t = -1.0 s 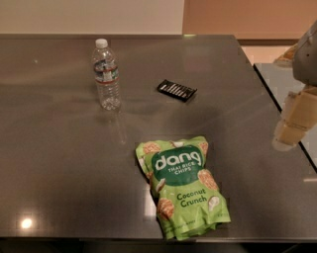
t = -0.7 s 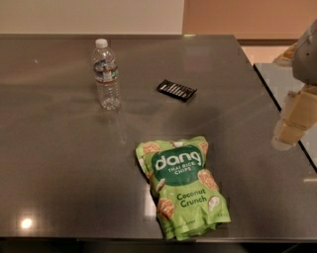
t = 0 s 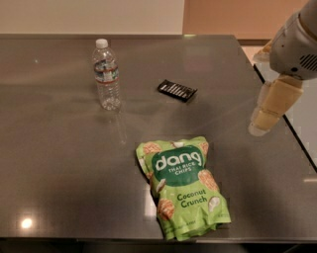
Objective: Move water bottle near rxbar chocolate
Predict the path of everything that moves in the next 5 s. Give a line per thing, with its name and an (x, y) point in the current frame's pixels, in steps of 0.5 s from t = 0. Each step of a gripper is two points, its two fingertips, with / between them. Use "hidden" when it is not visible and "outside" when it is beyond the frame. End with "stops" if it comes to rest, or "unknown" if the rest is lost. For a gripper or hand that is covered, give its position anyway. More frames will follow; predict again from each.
robot gripper: (256, 132)/(256, 58) (229, 120)/(232, 55) (200, 110)/(209, 51) (177, 102)/(188, 50) (157, 98)/(169, 49) (141, 94)/(158, 46) (125, 89)/(146, 43) (111, 87)/(135, 44) (100, 86)/(126, 44) (98, 80)/(118, 49) (96, 74)/(111, 54)

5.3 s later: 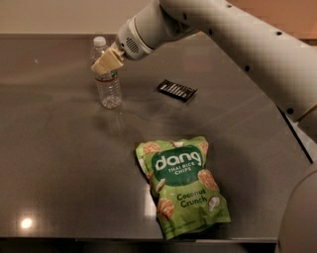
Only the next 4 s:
clear plastic water bottle: (106, 73) (119, 65) (135, 60) (146, 57) (146, 59) (146, 61) stops
robot gripper: (95, 71)/(105, 57) (109, 62)/(119, 50) (125, 56)/(134, 44) (137, 53)/(145, 42) (138, 55)/(146, 43) (138, 57)/(146, 45) (137, 60)/(146, 48) (138, 61)/(147, 49) (132, 69)/(159, 40)

